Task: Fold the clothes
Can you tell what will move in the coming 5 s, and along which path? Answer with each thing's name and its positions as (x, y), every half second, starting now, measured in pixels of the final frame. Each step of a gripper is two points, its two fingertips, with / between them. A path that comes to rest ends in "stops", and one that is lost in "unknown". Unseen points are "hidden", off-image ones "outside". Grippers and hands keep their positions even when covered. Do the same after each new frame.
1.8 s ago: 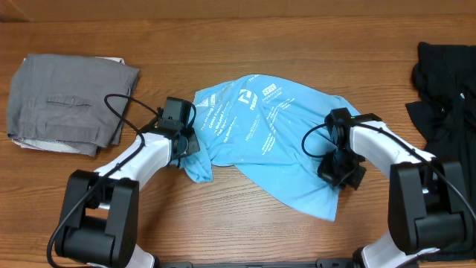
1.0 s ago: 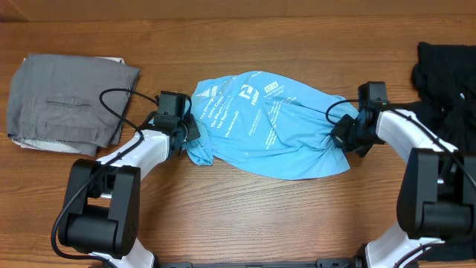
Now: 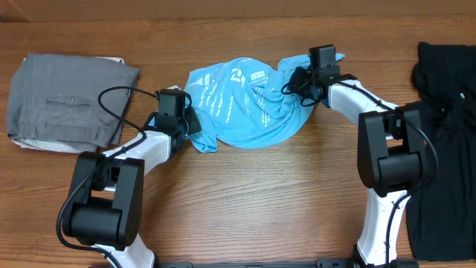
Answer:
light blue printed t-shirt: (247, 103) (247, 103) (261, 110) (268, 118) stops
robot's left gripper: (187, 119)/(187, 119) (182, 117)/(183, 117) (172, 151)/(172, 151) (168, 170)/(170, 169) (168, 172)/(172, 171) (169, 166)/(180, 163) (170, 163)/(183, 157) (172, 177)/(185, 170) (167, 169)/(180, 163) (167, 175)/(180, 169) (166, 179)/(176, 174)
robot's right gripper: (294, 86)/(294, 86) (301, 91)/(303, 92) (342, 128)/(346, 130) (346, 158)/(354, 162) (348, 156)/(355, 160) (349, 159)/(357, 163) (338, 163)/(346, 168) stops

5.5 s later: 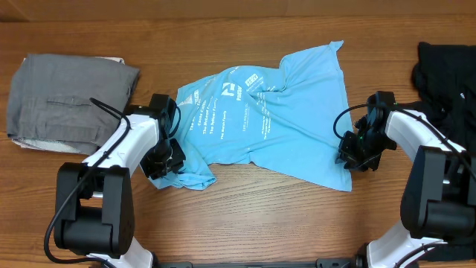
light blue printed t-shirt: (266, 120) (266, 120) (265, 121) (264, 121) (264, 121) (264, 121) (264, 123) (267, 127) stops
robot's left gripper: (161, 177)/(173, 171) (165, 173)/(178, 165) (168, 177)/(173, 174) (164, 177)/(168, 175) (165, 175)/(166, 174) (167, 175)/(167, 175) (167, 174)/(168, 174) (167, 176)/(167, 175) (168, 179)/(168, 179) (166, 189)/(166, 189) (164, 205)/(164, 204)
robot's right gripper: (336, 163)/(344, 167) (336, 163)/(344, 167) (336, 163)/(344, 167) (335, 163)/(344, 167) (334, 163)/(343, 168) (335, 172)/(345, 178) (338, 178)/(338, 178) (353, 188)/(353, 188) (356, 189)/(356, 189) stops

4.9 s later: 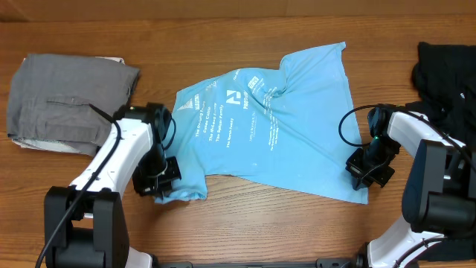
light blue printed t-shirt: (269, 129) (269, 131) (273, 135) (278, 139) (280, 142) (278, 143) (276, 143) (275, 142) (272, 141) (270, 139) (268, 137)
robot's left gripper: (164, 200)/(164, 200) (151, 205)/(153, 204) (136, 200)/(138, 199) (144, 203)/(146, 202) (137, 221)/(162, 209) (137, 172)/(163, 160) (171, 119)/(178, 117) (189, 102)/(189, 102) (191, 110)/(191, 110) (172, 91)/(172, 91) (168, 72)/(169, 72)
robot's right gripper: (356, 189)/(357, 189) (356, 189)/(357, 189) (366, 190)/(367, 190) (385, 193)/(386, 194) (386, 193)/(387, 195) (386, 193)/(388, 196) (384, 160)/(391, 167) (350, 120)/(378, 141) (354, 98)/(380, 118) stops

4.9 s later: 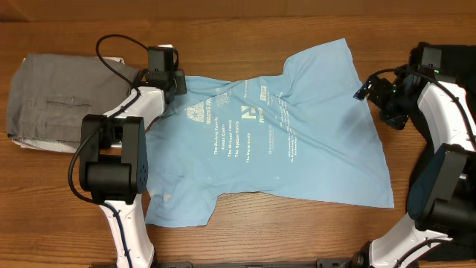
light blue printed t-shirt: (268, 137) (268, 137) (267, 137) (266, 136) (265, 133) (263, 131) (263, 131) (263, 131) (262, 129) stops
robot's left gripper: (169, 77)/(170, 76) (166, 85)/(169, 84) (171, 105)/(173, 104) (170, 97)/(171, 97) (171, 72)/(176, 72) (151, 97)/(170, 94) (161, 85)/(171, 83) (172, 78)/(180, 78) (172, 60)/(200, 58) (147, 57)/(181, 54) (145, 98)/(164, 96)

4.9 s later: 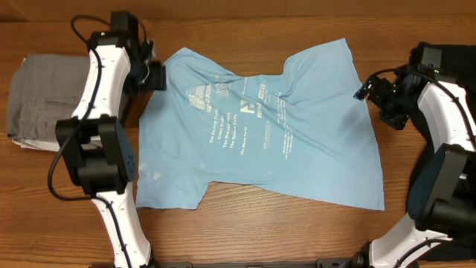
robot's left gripper: (145, 89)/(165, 87) (142, 105)/(159, 101) (151, 109)/(155, 108) (156, 103)/(157, 103) (188, 107)/(198, 107) (181, 91)/(198, 91) (180, 96)/(196, 93) (175, 96)/(189, 93) (171, 102)/(179, 100) (190, 100)/(193, 98) (191, 98)/(197, 96)

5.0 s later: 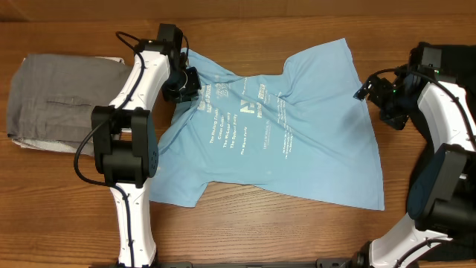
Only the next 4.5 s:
robot's left gripper: (191, 98)/(197, 96) (191, 99)/(201, 96) (190, 104)/(190, 104) (152, 98)/(152, 98) (134, 109)/(137, 108) (134, 94)/(152, 88) (156, 120)/(156, 120) (156, 142)/(156, 142) (148, 164)/(148, 163) (141, 174)/(141, 173)

